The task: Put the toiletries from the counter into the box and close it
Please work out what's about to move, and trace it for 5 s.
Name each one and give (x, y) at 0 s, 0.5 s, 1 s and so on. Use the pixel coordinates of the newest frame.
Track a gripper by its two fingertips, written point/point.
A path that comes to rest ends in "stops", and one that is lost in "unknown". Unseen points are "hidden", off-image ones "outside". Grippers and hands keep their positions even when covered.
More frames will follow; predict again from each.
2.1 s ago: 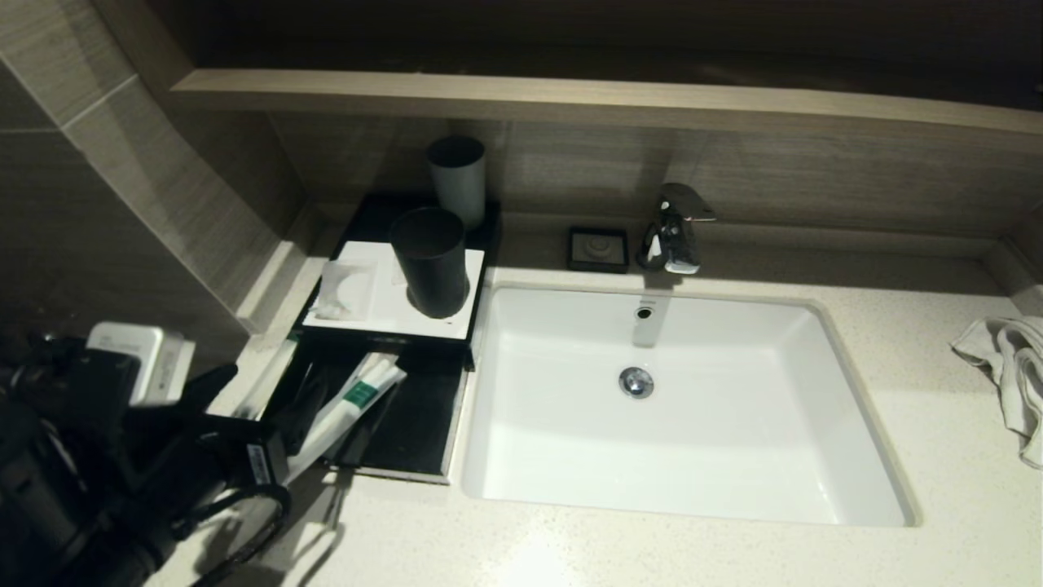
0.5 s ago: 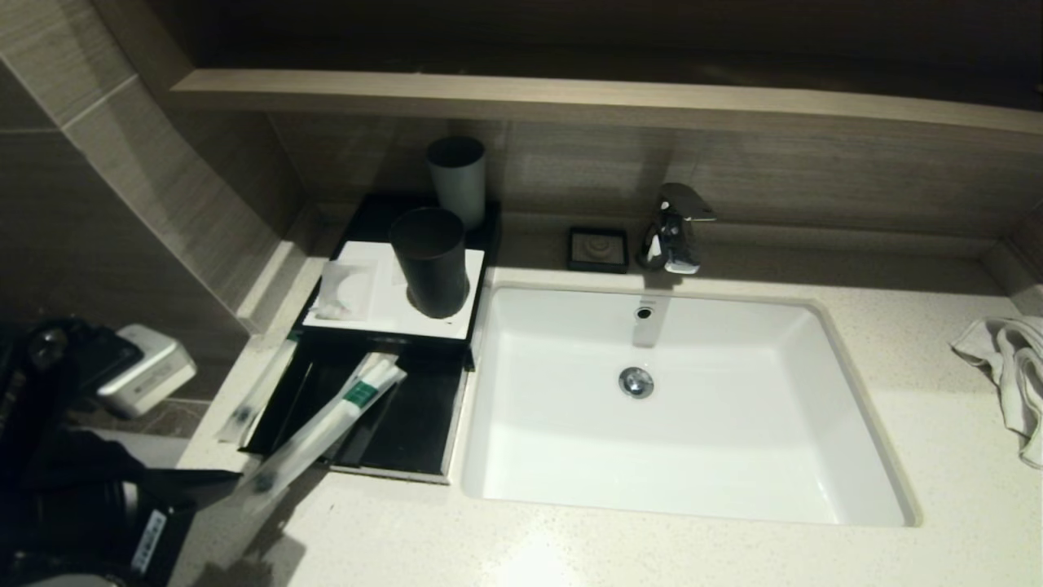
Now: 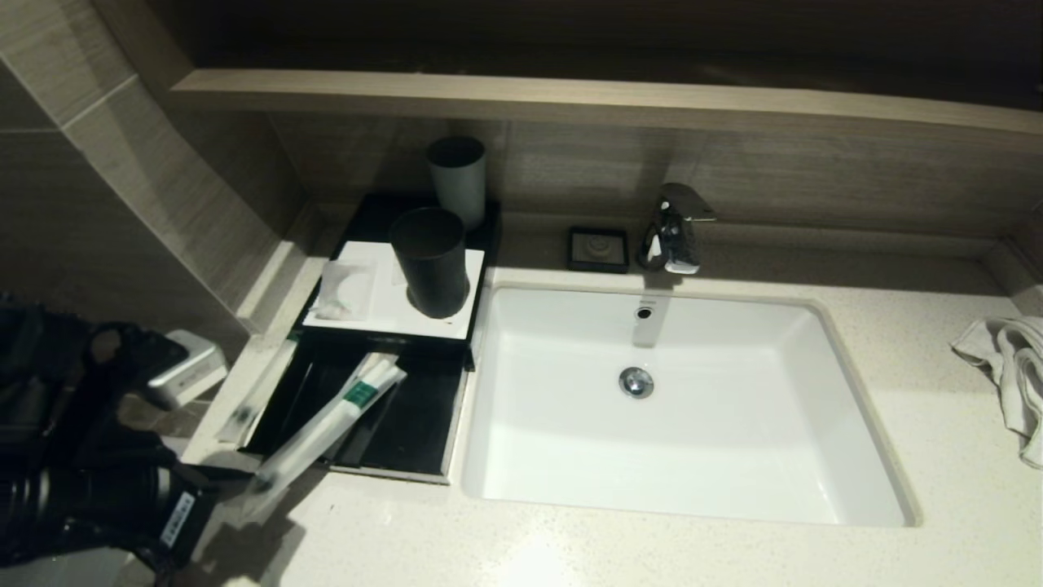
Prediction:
wrapped toothbrush with green label: (319, 435) (319, 435) (319, 435) (319, 435) (319, 435) (320, 432) (321, 428) (310, 414) (298, 401) (312, 381) (323, 376)
robot's left gripper: (242, 476)/(244, 477) (235, 460)/(256, 474) (223, 453)/(276, 496) (222, 472)/(284, 530) (230, 461)/(296, 520) (253, 476)/(278, 498) (265, 484)/(266, 486) (256, 472)/(257, 473) (260, 443)/(262, 444) (278, 423)/(280, 424) (297, 408)/(299, 408)

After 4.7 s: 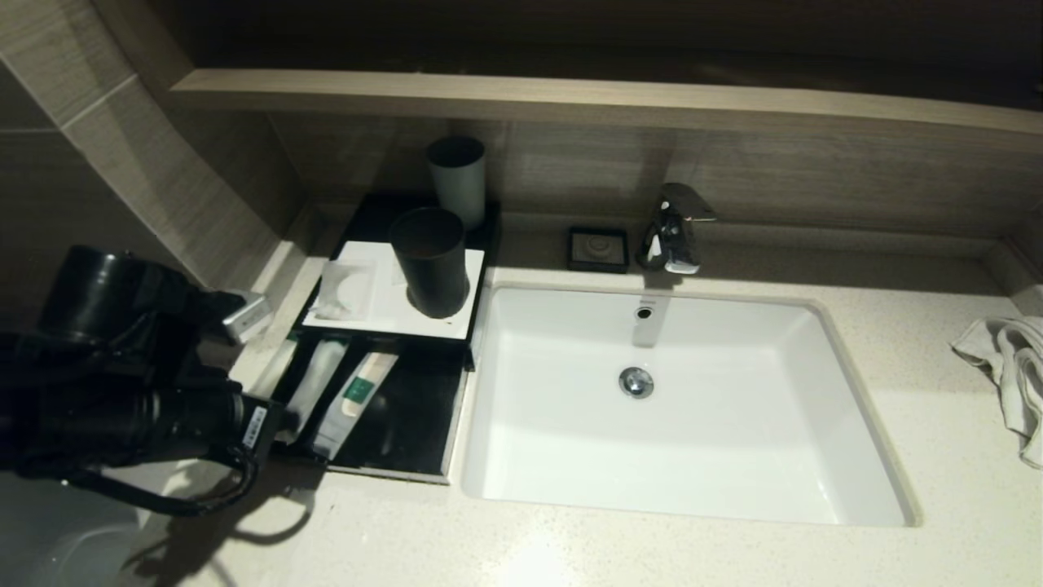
robot's left gripper: (286, 417)/(288, 418) (300, 405)/(302, 405) (293, 391)/(322, 400) (277, 354)/(340, 366) (268, 320)/(316, 327) (246, 315)/(248, 315) (209, 339)/(211, 339) (189, 388)/(191, 389) (202, 416)/(204, 417) (217, 424)/(219, 424) (222, 417)/(229, 419)

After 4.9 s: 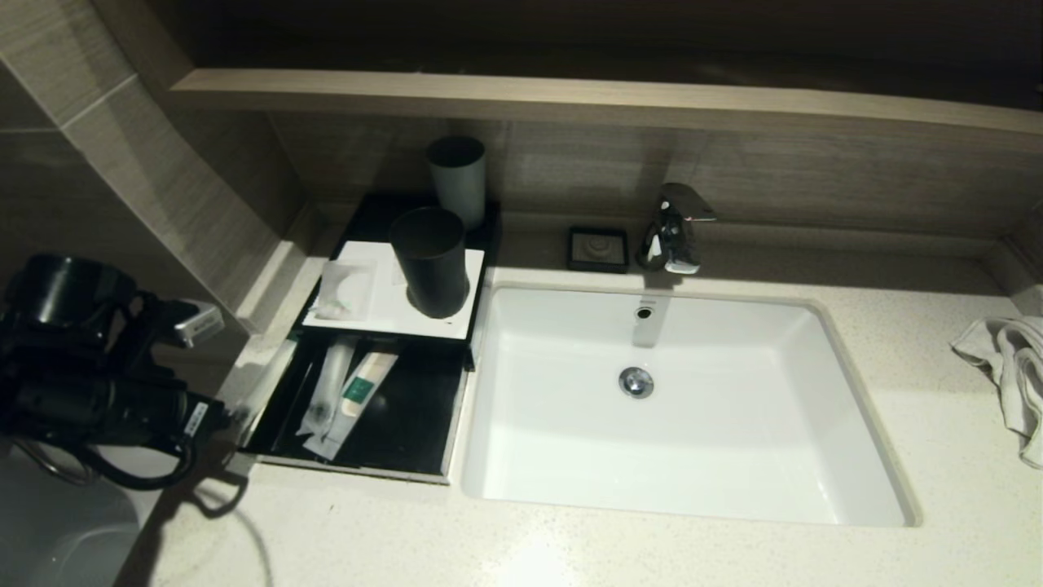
wrapped toothbrush with green label: (274, 364) (274, 364) (274, 364) (271, 355) (268, 344) (261, 328) (243, 297) (222, 276) (216, 285) (228, 318) (219, 380)
robot's left gripper: (223, 422)/(225, 422) (208, 411)/(249, 425) (200, 412)/(262, 432) (216, 411)/(253, 423) (233, 414)/(235, 415) (220, 391)/(222, 391) (200, 352)/(202, 353) (182, 338)/(185, 338) (173, 334)/(176, 334) (176, 378)/(178, 378) (146, 454)/(149, 454)

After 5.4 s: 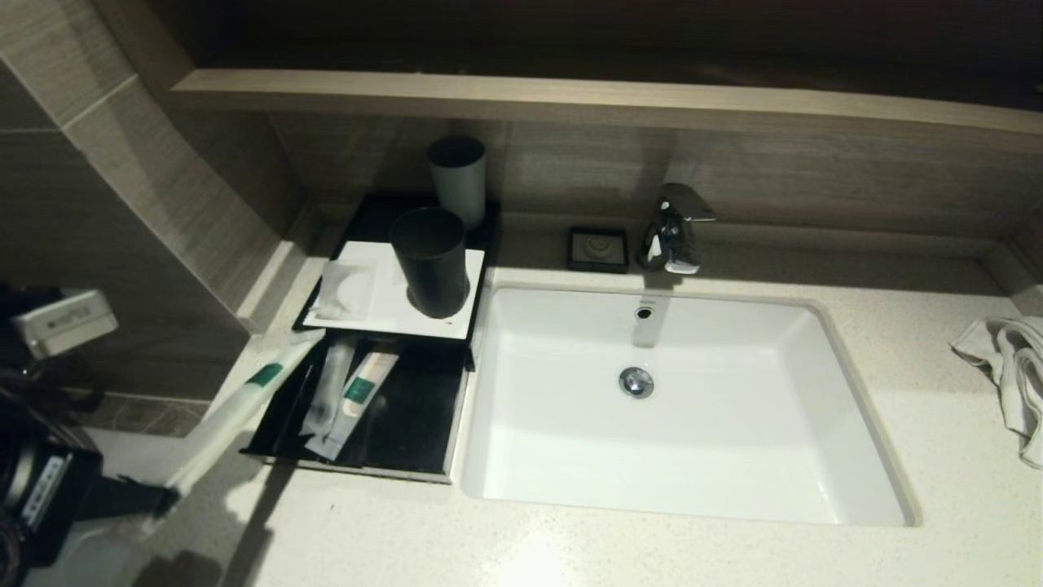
wrapped toothbrush with green label: (230, 421) (248, 428) (264, 420) (278, 413) (292, 406) (306, 398) (319, 389) (327, 383) stops
robot's left gripper: (152, 492)/(154, 493) (175, 497)/(177, 498) (195, 486)/(197, 486) (211, 478)/(213, 478) (237, 459)/(239, 459) (262, 438)/(264, 439) (286, 425)/(288, 425) (313, 406)/(315, 406) (326, 405)/(328, 405) (334, 405)/(335, 405) (318, 400)/(353, 403)

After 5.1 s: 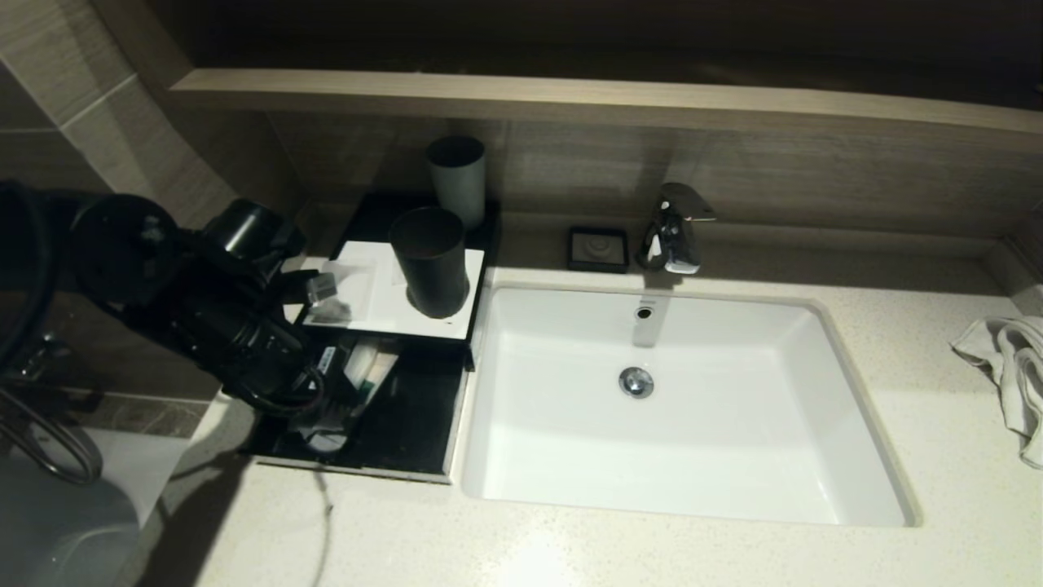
robot's left gripper: (315, 399)/(355, 402) (291, 382)/(358, 385) (291, 348)/(337, 348) (312, 322)/(314, 322) (323, 302)/(325, 302) (318, 294)/(330, 294) (295, 290)/(352, 291) (294, 289)/(366, 291) (293, 294)/(371, 296) stops

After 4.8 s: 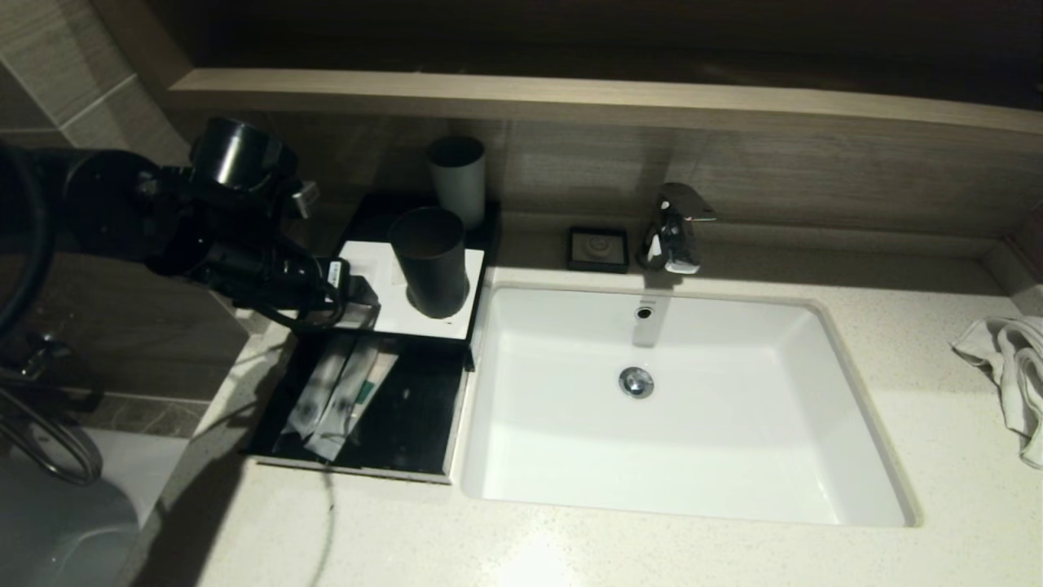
small white sachet: (352, 289) (352, 289) (345, 278) (327, 273) (332, 318) (359, 365) (377, 384) (394, 386) (403, 382) stops
robot's left gripper: (294, 298)/(374, 301) (314, 300)/(354, 302) (330, 294)/(332, 294) (308, 284)/(310, 284) (305, 339)/(307, 339) (337, 387)/(339, 388) (353, 407)/(355, 407) (372, 402)/(374, 402) (384, 390)/(386, 391) (391, 378)/(403, 380) (371, 371)/(426, 378)

